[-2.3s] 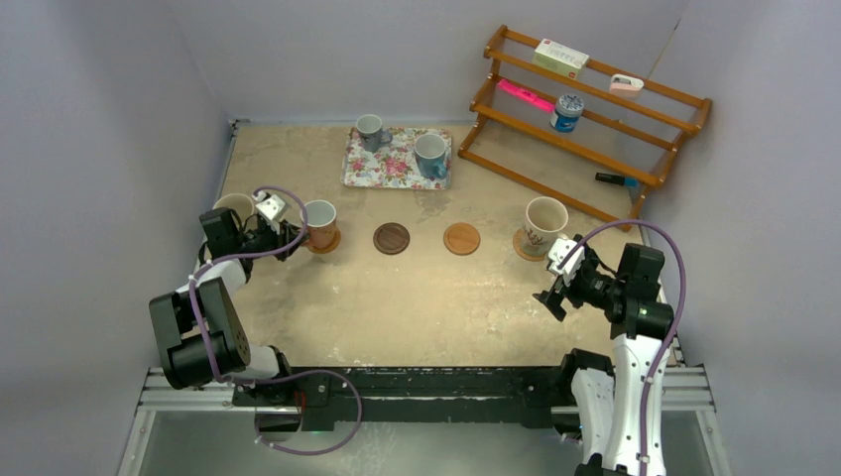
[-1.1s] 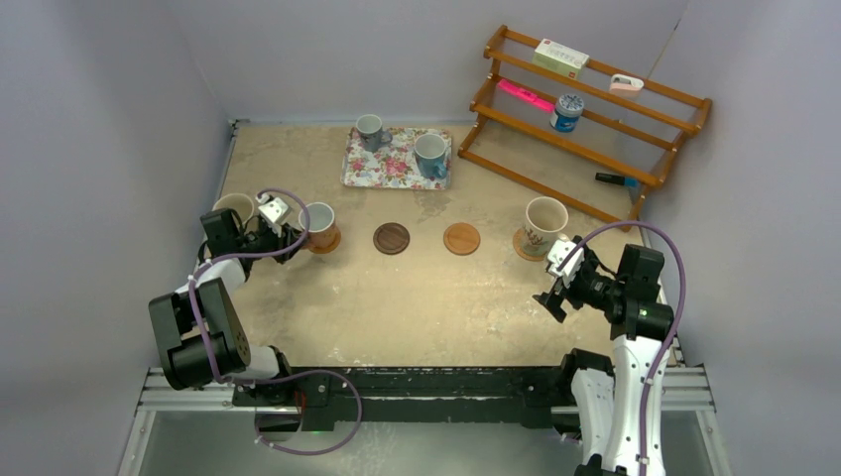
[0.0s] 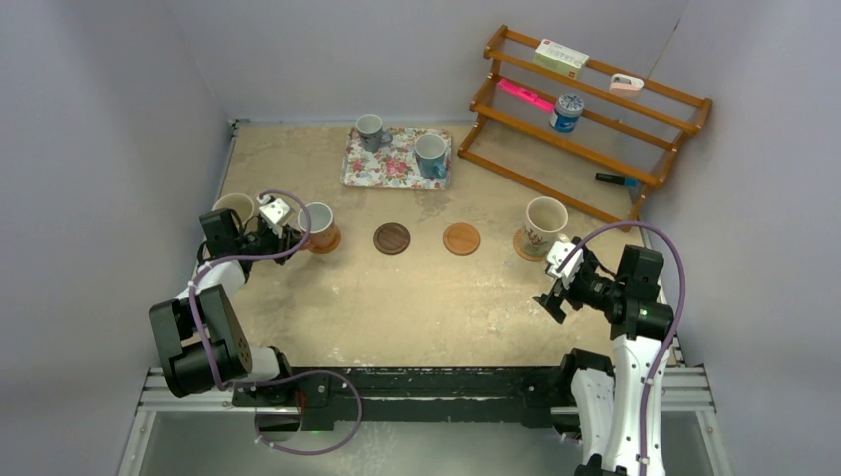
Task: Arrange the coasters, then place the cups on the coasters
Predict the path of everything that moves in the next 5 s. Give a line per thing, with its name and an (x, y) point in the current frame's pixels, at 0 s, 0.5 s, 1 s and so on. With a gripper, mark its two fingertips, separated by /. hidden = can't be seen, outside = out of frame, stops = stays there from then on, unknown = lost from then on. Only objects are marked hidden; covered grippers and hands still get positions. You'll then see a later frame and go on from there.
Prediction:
robot's left gripper: (303, 233)/(307, 238) (301, 234)/(306, 238) (299, 231)/(307, 239) (290, 223)/(311, 247) (242, 154)/(274, 182) (219, 138)/(256, 161) (212, 146)/(250, 166) (212, 137)/(251, 158) (220, 151)/(258, 171) (213, 133)/(252, 154) (219, 135)/(257, 156)
robot's right gripper: (533, 295)/(554, 258) (533, 295)/(553, 258) (532, 296)/(552, 259) (532, 297)/(552, 259) (532, 297)/(552, 259) (537, 260)/(563, 225) (520, 204)/(548, 173) (517, 190)/(548, 161) (518, 188)/(548, 158) (513, 189)/(543, 158) (511, 190)/(540, 159)

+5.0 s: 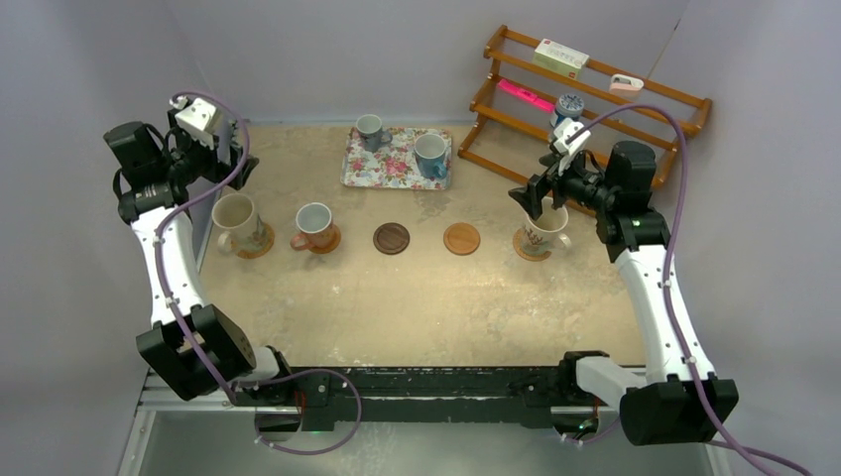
robot's left gripper: (220, 136)/(258, 158) (234, 169)/(269, 189) (237, 193)/(277, 211) (221, 196)/(265, 204) (218, 194)/(264, 203) (223, 195)/(268, 205) (227, 195)/(271, 206) stops
robot's right gripper: (510, 190)/(539, 159) (497, 194)/(524, 163) (470, 197)/(494, 166) (451, 192)/(477, 164) (442, 169)/(471, 146) (434, 168)/(461, 147) (429, 173)/(454, 156) (430, 178)/(451, 163) (434, 174)/(452, 161) (436, 174)/(450, 165) (437, 176)/(448, 168)

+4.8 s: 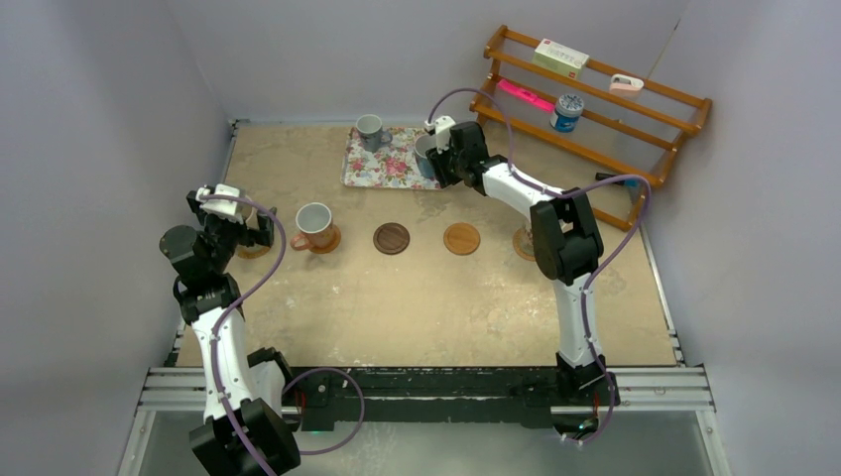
blue mug with flower: (430, 156) (430, 156) (428, 157) (429, 157) (435, 155) (446, 150) (457, 145) (466, 150) (468, 182) (470, 211) (472, 227)
robot's left gripper: (231, 195)/(274, 208) (230, 195)/(274, 207) (230, 195)/(274, 207) (230, 195)/(274, 207) (230, 195)/(274, 207) (232, 195)/(275, 208) (231, 195)/(275, 208) (228, 194)/(272, 211) (245, 202)/(285, 223) (251, 211)/(289, 233) (259, 216)/(295, 240)
robot's right gripper: (437, 176)/(449, 168) (438, 176)/(447, 170) (440, 174)/(444, 172) (440, 175)/(444, 172) (443, 167)/(448, 164) (446, 166)/(450, 164) (465, 150)/(470, 147) (479, 169)/(484, 166) (485, 197)/(489, 193) (491, 224)/(495, 220) (492, 229)/(495, 225)

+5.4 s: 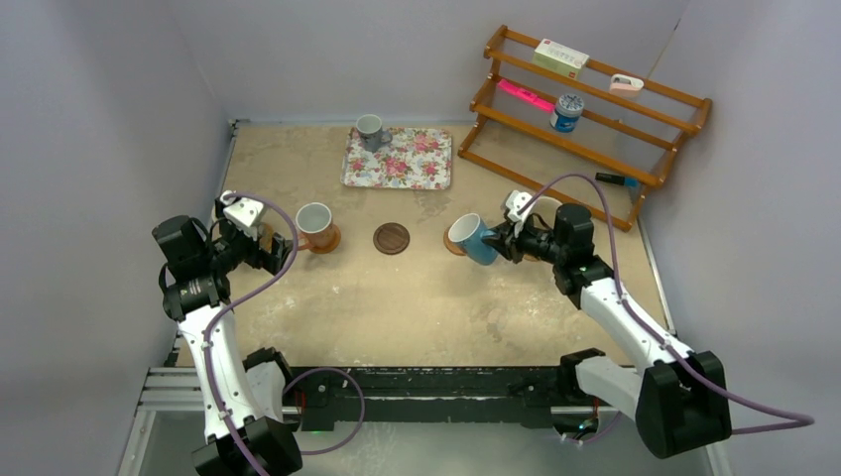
blue mug with flower: (473, 239) (462, 262) (462, 269) (465, 270) (449, 265) (446, 257) (451, 249) stops
robot's left gripper: (260, 216)/(296, 240) (261, 216)/(296, 240) (261, 215)/(296, 240) (261, 216)/(296, 241) (261, 216)/(297, 241) (262, 217)/(297, 242) (262, 217)/(297, 242) (261, 217)/(297, 242) (261, 217)/(297, 243) (262, 216)/(297, 242) (303, 177)/(331, 214)
robot's right gripper: (482, 236)/(485, 231) (470, 261)/(472, 256) (474, 269)/(475, 263) (478, 272)/(479, 266) (483, 276)/(486, 266) (483, 270)/(486, 256) (445, 221)/(453, 194) (440, 227)/(452, 203) (452, 258)/(460, 233) (448, 268)/(454, 240) (461, 243)/(473, 216)

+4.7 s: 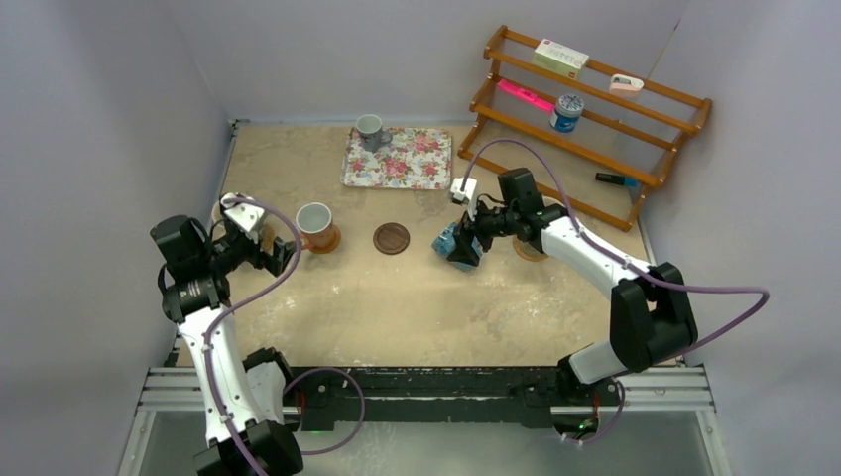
blue mug with flower: (456, 247) (456, 247) (456, 247) (456, 246) (458, 242) (458, 237) (430, 219) (396, 241) (396, 253) (396, 260) (397, 262)
robot's left gripper: (267, 211)/(300, 240) (341, 166)/(365, 203) (432, 191)/(442, 222) (442, 214)/(451, 235) (450, 229)/(455, 243) (456, 241)/(456, 242) (426, 235)/(426, 237) (386, 254)/(386, 256) (378, 272)/(378, 274) (379, 278)/(379, 280) (380, 278)/(380, 281)
robot's right gripper: (447, 256)/(456, 229) (474, 235)/(486, 208) (491, 232)/(505, 201) (493, 234)/(507, 202) (494, 235)/(508, 203) (494, 236)/(509, 203) (485, 221)/(501, 193) (459, 219)/(474, 195) (453, 231)/(468, 212) (451, 248)/(462, 232) (448, 255)/(456, 239)

